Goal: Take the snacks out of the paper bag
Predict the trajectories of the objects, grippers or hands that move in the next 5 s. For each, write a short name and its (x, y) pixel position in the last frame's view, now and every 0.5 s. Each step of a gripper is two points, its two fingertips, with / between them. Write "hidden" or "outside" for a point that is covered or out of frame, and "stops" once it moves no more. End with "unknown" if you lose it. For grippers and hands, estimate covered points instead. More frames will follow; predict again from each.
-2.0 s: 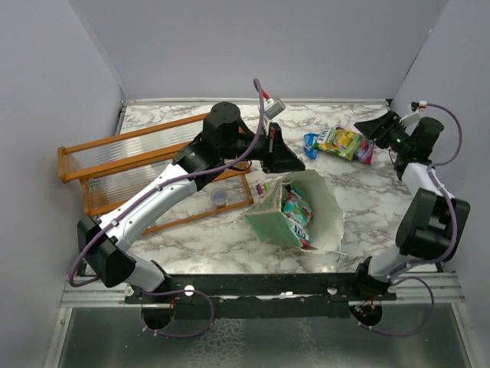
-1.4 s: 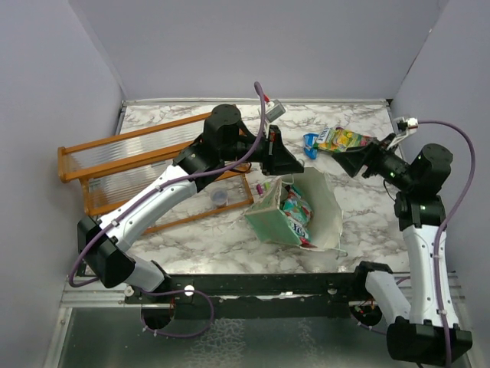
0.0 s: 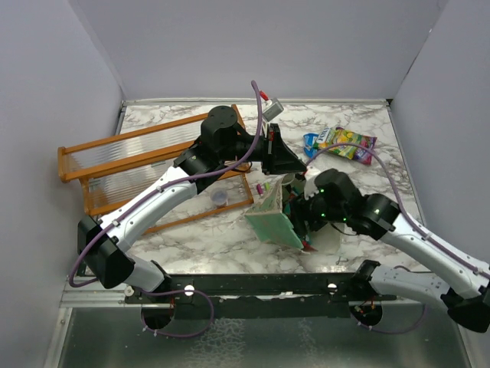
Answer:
green paper bag: (294, 214) (292, 212) (293, 210) (294, 208) (294, 206) stops
teal snack packet: (293, 215) (292, 214) (293, 212) (293, 210) (293, 209) (295, 209) (300, 211) (314, 204) (341, 186) (348, 151) (344, 113)
small red snack packet: (306, 245) (304, 244) (304, 240) (304, 237) (305, 234) (303, 234) (304, 232) (302, 229) (302, 226) stops
robot's right gripper: (288, 225)/(302, 216) (286, 225)/(306, 217) (296, 208)/(299, 207) (301, 200)/(305, 199) (278, 205)/(305, 198) (286, 201)/(292, 200) (293, 202)/(297, 200) (303, 196)/(307, 194) (327, 182)/(330, 180) (347, 138)/(353, 137) (336, 100)/(341, 100)

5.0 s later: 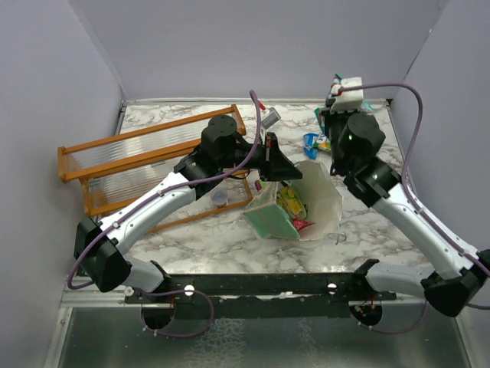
green paper bag: (294, 203) (294, 204) (295, 206) (295, 207) (295, 207) (294, 209) (294, 208) (291, 214) (289, 224) (288, 225) (282, 219)
teal snack packet: (342, 113) (351, 120) (347, 133) (344, 143) (343, 139) stops
yellow and green snack packet: (292, 202) (292, 203) (292, 203) (292, 204) (291, 204) (293, 205) (291, 203) (288, 206) (289, 212) (284, 213) (279, 211)
small red snack packet: (302, 225) (302, 225) (302, 226) (302, 226) (303, 226) (303, 227) (302, 226) (297, 230) (291, 239) stops
robot's right gripper: (332, 104)/(338, 103) (347, 118)/(351, 118) (340, 133)/(346, 133) (329, 135)/(354, 137) (322, 170)/(342, 160) (314, 214)/(323, 195) (297, 213)/(304, 206) (272, 229)/(283, 220) (263, 228)/(279, 218) (274, 219)/(290, 212) (267, 210)/(289, 203)

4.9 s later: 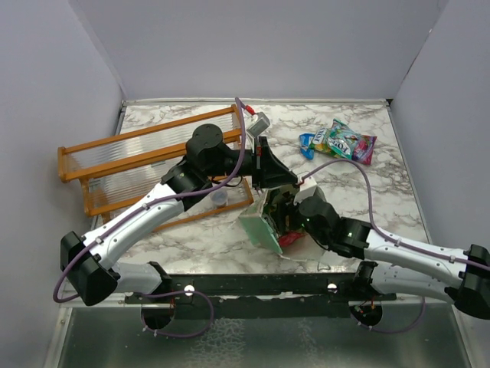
green paper bag: (283, 221) (279, 215) (279, 216) (277, 216) (277, 218) (279, 217) (275, 214) (273, 214) stops
yellow and green snack packet: (282, 211) (274, 210) (273, 211) (274, 214) (278, 213) (279, 212) (275, 209) (274, 212) (275, 218) (273, 220) hidden
robot's left gripper: (299, 178)/(299, 178) (296, 181)/(296, 181) (296, 181)/(296, 181) (292, 175)/(292, 175) (293, 170)/(293, 170) (297, 164)/(297, 164) (296, 167)/(296, 167) (290, 172)/(290, 172) stops
robot's right gripper: (272, 213)/(289, 205) (256, 204)/(282, 198) (267, 203)/(269, 202) (276, 204)/(277, 203) (275, 218)/(286, 213) (268, 234)/(293, 223) (264, 216)/(272, 213) (271, 209)/(274, 207) (280, 206)/(281, 205) (273, 224)/(290, 215) (267, 227)/(285, 216)

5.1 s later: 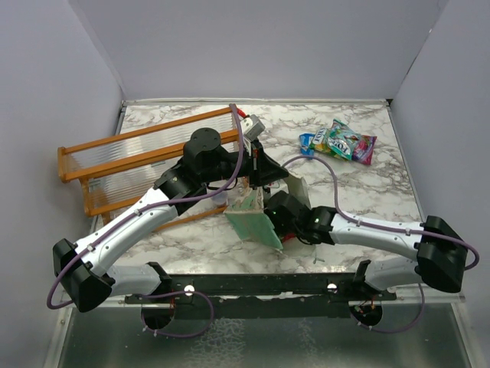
yellow and green snack packet: hidden (277, 210) (285, 207) (317, 177) (352, 145) (343, 140) (350, 151) (359, 167) (362, 172) stops
robot's left gripper: (289, 172)/(289, 172) (289, 173)/(289, 173) (288, 170)/(288, 170) (281, 164)/(281, 164) (280, 165)/(280, 165) (282, 168)/(282, 168) (283, 169)/(283, 169) (288, 172)/(288, 172) (291, 177)/(291, 177) (285, 166)/(285, 166) (279, 158)/(279, 158)
robot's right gripper: (268, 223)/(279, 217) (275, 214)/(278, 213) (283, 209)/(286, 207) (312, 182)/(315, 180) (352, 149)/(356, 148) (340, 127)/(344, 126) (355, 170)/(357, 171) (362, 167)/(370, 173) (332, 151)/(348, 155) (311, 191)/(319, 178) (293, 206)/(297, 194)

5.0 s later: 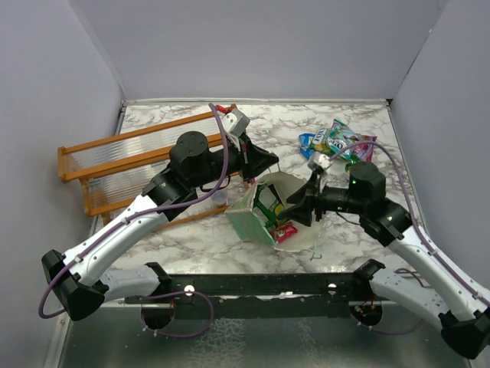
green paper bag: (276, 212) (273, 212) (273, 219) (272, 218) (270, 215) (265, 211) (263, 207) (265, 206) (267, 206) (269, 206) (271, 205)
green snack packet: (270, 207) (267, 205) (264, 210) (265, 209) (265, 208) hidden hidden (268, 206) (283, 200) (300, 190) (348, 147)
small red snack packet: (284, 232) (283, 234) (279, 243) (278, 241) (276, 237) (269, 231) (270, 227) stops
robot's left gripper: (279, 157)/(279, 157) (279, 159)/(279, 159) (285, 170)/(285, 170) (288, 170)/(288, 170) (290, 173)/(290, 173) (289, 177)/(289, 177) (288, 176)/(288, 176) (286, 170)/(286, 170) (282, 167)/(282, 167) (279, 166)/(279, 166) (277, 166)/(277, 166)
robot's right gripper: (282, 213)/(286, 201) (261, 233)/(267, 221) (259, 236)/(273, 224) (261, 224)/(281, 213) (258, 213)/(281, 203) (252, 201)/(266, 195) (256, 196)/(258, 195) (271, 202)/(271, 202) (286, 198)/(287, 197) (300, 189)/(301, 188) (353, 147)/(355, 146)

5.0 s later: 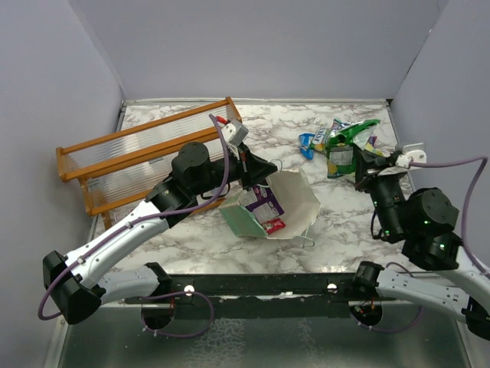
green paper bag: (271, 205) (271, 205) (272, 205) (270, 210) (267, 217) (260, 218) (250, 206) (255, 217) (268, 230) (269, 230) (260, 224)
green snack packet: (348, 146) (343, 158) (331, 177) (328, 181) stops
small red snack packet: (273, 225) (273, 225) (273, 225) (272, 230) (270, 238) (266, 242) (254, 219) (255, 240) (267, 247) (269, 250) (264, 249)
purple snack packet: (263, 204) (263, 204) (263, 204) (264, 207) (265, 213) (262, 217) (241, 199) (251, 216) (261, 220) (260, 221) (251, 219)
robot's left gripper: (277, 166)/(277, 166) (277, 166)/(277, 166) (283, 167)/(283, 167) (284, 169)/(284, 169) (281, 167)/(281, 167) (256, 154)/(256, 154) (250, 155)/(250, 155) (280, 173)/(280, 173) (278, 174)/(278, 174) (274, 174)/(274, 174) (268, 165)/(268, 165)
robot's right gripper: (354, 146)/(355, 146) (360, 134)/(361, 134) (331, 176)/(332, 176) (322, 170)/(339, 172) (304, 171)/(320, 157) (295, 190)/(304, 172) (284, 201)/(287, 181) (273, 231)/(274, 214) (256, 255)/(258, 242) (253, 242)/(259, 229) (251, 244)/(263, 224)

